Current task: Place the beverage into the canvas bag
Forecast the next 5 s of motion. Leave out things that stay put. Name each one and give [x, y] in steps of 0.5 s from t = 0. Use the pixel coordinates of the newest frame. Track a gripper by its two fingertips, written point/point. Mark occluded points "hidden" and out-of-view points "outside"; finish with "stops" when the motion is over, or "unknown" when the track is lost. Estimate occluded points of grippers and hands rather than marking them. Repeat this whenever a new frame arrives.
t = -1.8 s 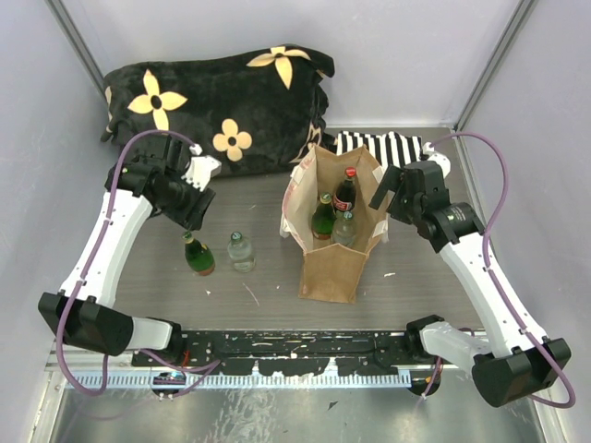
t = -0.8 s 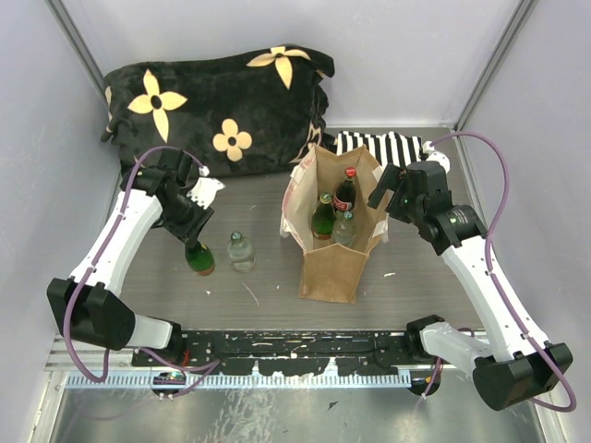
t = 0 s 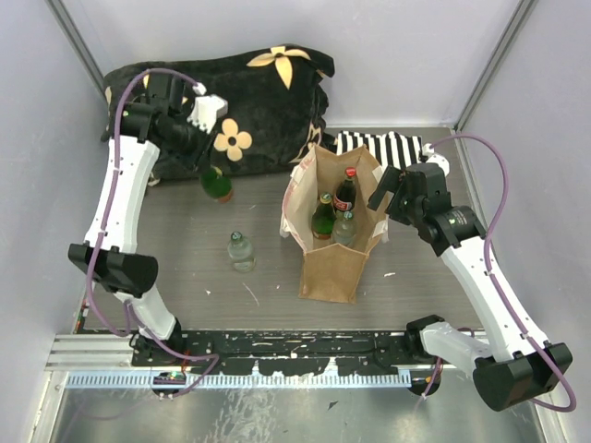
green glass bottle: [214, 181] [240, 164] [261, 159] [281, 153] [301, 176] [316, 222] [320, 242] stops
robot's left gripper: [199, 166]/[206, 170] [230, 134]/[237, 138] [253, 125]/[260, 129] [268, 109]/[275, 113] [309, 151]/[313, 156] [322, 202]/[326, 208] [324, 223]/[327, 230] [329, 225]/[331, 233] [329, 217]/[333, 235] [334, 199]/[340, 221] [242, 161]/[257, 178]
robot's right gripper: [372, 198]/[404, 212] [373, 202]/[405, 215] [372, 204]/[405, 217] [372, 206]/[404, 219] [371, 207]/[404, 220] [372, 207]/[404, 221] [376, 210]/[408, 224] [377, 211]/[410, 225] [377, 212]/[409, 226] stops

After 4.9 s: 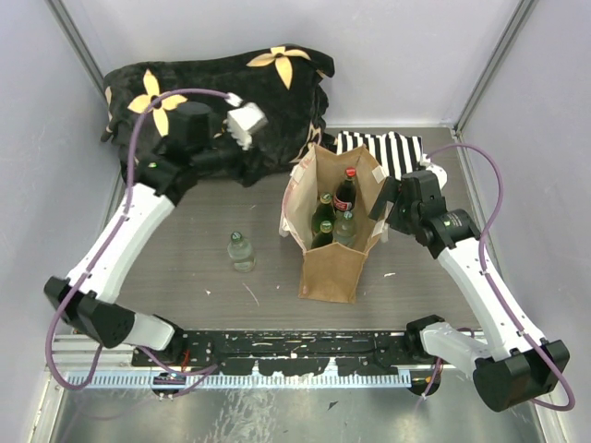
clear glass bottle: [241, 252] [241, 252] [241, 252] [241, 252] [241, 252] [243, 225] [257, 172] [283, 145] [321, 184] [337, 217] [340, 227]
robot's left gripper: [259, 154]/[274, 171] [229, 213]/[240, 230] [235, 229]/[243, 244] [236, 235]/[241, 245] [237, 237]/[241, 244] [238, 223]/[242, 230] [255, 148]/[261, 155] [275, 107]/[281, 115] [325, 150]/[329, 158] [347, 200]/[348, 208] [346, 206]/[347, 213]

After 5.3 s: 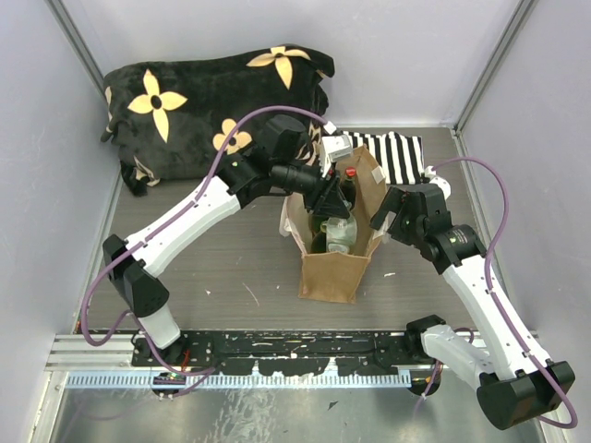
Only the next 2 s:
clear glass bottle: [341, 233] [340, 247] hidden hidden hidden
robot's left gripper: [347, 207]/[349, 214] [342, 233]/[344, 241] [342, 246]/[343, 255] [348, 249]/[349, 257] [348, 247]/[350, 259]

